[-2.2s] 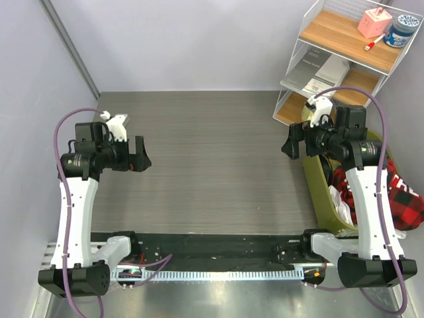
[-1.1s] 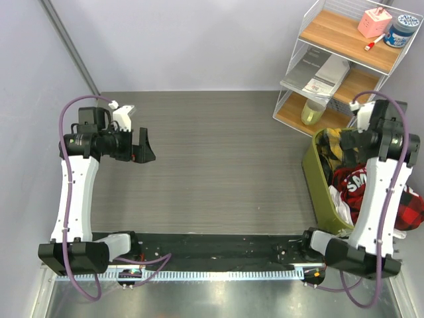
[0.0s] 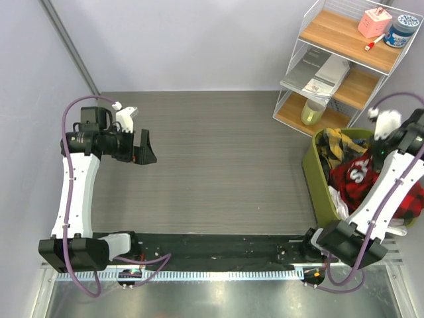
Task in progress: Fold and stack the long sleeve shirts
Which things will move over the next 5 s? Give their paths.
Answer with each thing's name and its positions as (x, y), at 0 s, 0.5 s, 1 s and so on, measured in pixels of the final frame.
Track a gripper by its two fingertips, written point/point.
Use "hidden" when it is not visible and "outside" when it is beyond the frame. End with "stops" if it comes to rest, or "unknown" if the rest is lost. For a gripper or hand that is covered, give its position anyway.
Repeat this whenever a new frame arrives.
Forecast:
red and black plaid shirt: (374, 187) (328, 144) (297, 111) (238, 81) (217, 114) (207, 161) (207, 161) (204, 162) (217, 160) (231, 163) (238, 193)
robot's left gripper: (136, 155)/(156, 159) (129, 139)/(150, 141) (120, 134)/(142, 131) (104, 137)/(126, 127) (103, 138)/(124, 128) (125, 170)/(144, 170) (158, 173)/(171, 173) (171, 164)/(171, 164) (156, 100)/(156, 100) (225, 162)/(225, 183) (177, 178)/(188, 191)
robot's right gripper: (376, 167)/(378, 167) (353, 105)/(355, 104) (276, 61)/(277, 61) (230, 38)/(232, 37) (202, 56)/(208, 53) (238, 150)/(256, 141) (226, 152)/(238, 146) (234, 176)/(238, 173) (232, 151)/(241, 148) (252, 130)/(265, 128) (247, 164)/(259, 155)

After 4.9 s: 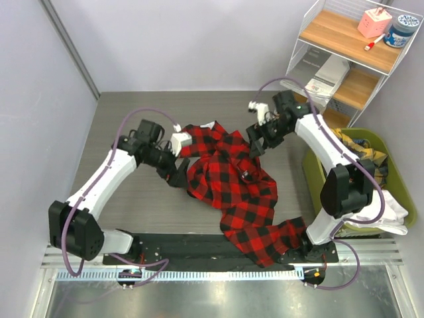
red and black plaid shirt: (238, 193) (238, 193) (225, 183) (219, 178) (221, 184) (223, 184) (223, 184) (223, 184) (223, 184) (224, 181) (228, 189)
robot's left gripper: (178, 173)/(189, 185) (177, 177)/(186, 189) (167, 143)/(167, 143) (190, 204)/(190, 204) (166, 165)/(173, 175) (173, 165)/(186, 171) (171, 171)/(182, 174) (163, 132)/(177, 133) (177, 137)/(186, 137) (194, 111)/(194, 111) (184, 163)/(194, 176)
robot's right gripper: (250, 157)/(263, 148) (235, 171)/(249, 160) (236, 152)/(236, 152) (271, 144)/(271, 144) (276, 166)/(276, 166) (261, 143)/(276, 135) (234, 131)/(248, 124) (229, 129)/(241, 121) (235, 135)/(235, 135) (243, 121)/(243, 121) (254, 117)/(254, 117)

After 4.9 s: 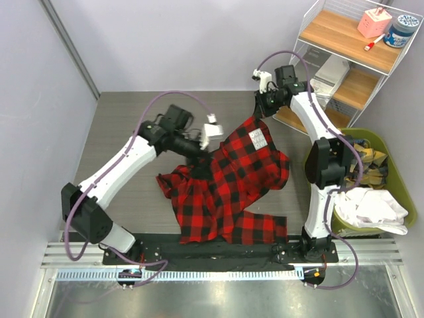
red and black plaid shirt: (227, 189) (231, 189) (215, 174) (214, 187) (214, 190) (213, 190) (213, 190) (213, 190) (213, 190) (211, 187) (224, 182)
robot's left gripper: (212, 161)/(215, 178) (183, 171)/(193, 177) (161, 144)/(161, 144) (137, 188)/(144, 201) (151, 191)/(161, 200) (165, 172)/(176, 180) (166, 178)/(173, 182) (165, 184)/(172, 187) (168, 183)/(176, 186) (152, 170)/(152, 170) (134, 172)/(134, 172)
robot's right gripper: (253, 118)/(253, 118) (256, 116)/(256, 116) (261, 120)/(261, 120) (269, 171)/(269, 171) (267, 163)/(267, 163) (266, 160)/(266, 160) (266, 159)/(266, 159) (265, 159)/(265, 159) (266, 159)/(266, 159) (269, 149)/(269, 149) (275, 112)/(275, 112)

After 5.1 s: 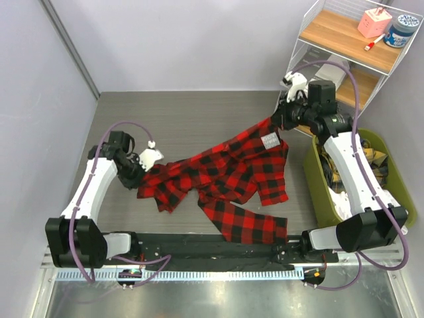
red and black plaid shirt: (229, 182) (224, 187) (224, 187) (224, 187) (222, 181) (216, 160) (218, 120) (211, 128) (203, 151) (199, 162) (199, 162)
robot's left gripper: (137, 186)/(137, 186) (146, 175)/(146, 175) (138, 186)/(145, 191) (140, 169)/(152, 180) (149, 186)/(154, 192) (124, 127)/(124, 127) (94, 90)/(94, 90) (44, 115)/(44, 115) (101, 95)/(101, 95) (114, 102)/(126, 107) (138, 165)/(149, 170)
robot's right gripper: (272, 119)/(272, 119) (270, 136)/(270, 136) (266, 140)/(266, 140) (264, 140)/(264, 140) (264, 139)/(264, 139) (265, 95)/(265, 95) (281, 34)/(281, 34) (370, 57)/(370, 57) (272, 41)/(272, 41) (242, 94)/(260, 86) (253, 125)/(263, 120)

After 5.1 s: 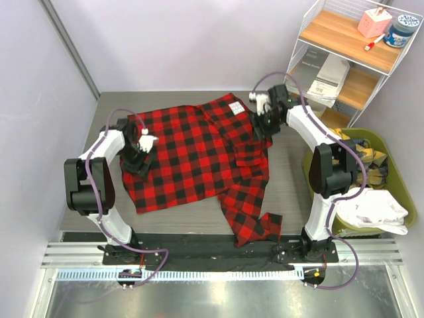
red and black plaid shirt: (199, 162) (197, 163) (199, 166) (199, 166) (199, 166) (199, 169) (200, 172) stops
robot's left gripper: (136, 176)/(146, 181) (123, 183)/(132, 188) (116, 181)/(126, 186) (125, 149)/(136, 156) (128, 144)/(139, 150) (133, 178)/(141, 183) (131, 182)/(138, 188) (133, 165)/(141, 171) (133, 161)/(143, 166) (131, 104)/(143, 111) (138, 110)/(145, 115)
robot's right gripper: (254, 141)/(263, 137) (257, 175)/(263, 173) (261, 184)/(267, 182) (253, 158)/(265, 153) (252, 162)/(263, 160) (253, 176)/(264, 177) (255, 178)/(266, 179) (256, 174)/(266, 176) (256, 175)/(260, 176) (252, 153)/(252, 153) (252, 137)/(252, 137)

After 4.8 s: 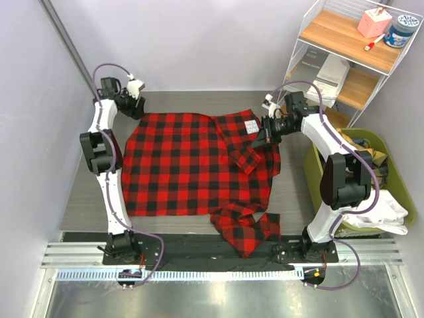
red and black plaid shirt: (201, 172) (201, 172) (201, 172) (201, 171) (201, 173) (201, 180) stops
robot's left gripper: (136, 110)/(144, 115) (141, 111)/(147, 115) (146, 114)/(146, 114) (143, 104)/(143, 104) (137, 113)/(137, 113) (133, 135)/(133, 135) (132, 147)/(133, 151) (127, 119)/(139, 137) (169, 134)/(180, 156) (206, 146)/(220, 169) (209, 137)/(215, 143)
robot's right gripper: (252, 147)/(252, 147) (252, 130)/(252, 130) (252, 119)/(252, 119) (254, 106)/(254, 106) (266, 113)/(266, 113) (266, 149)/(266, 149) (256, 155)/(256, 155) (235, 145)/(235, 145) (222, 135)/(222, 135) (216, 128)/(216, 128) (214, 128)/(214, 128)

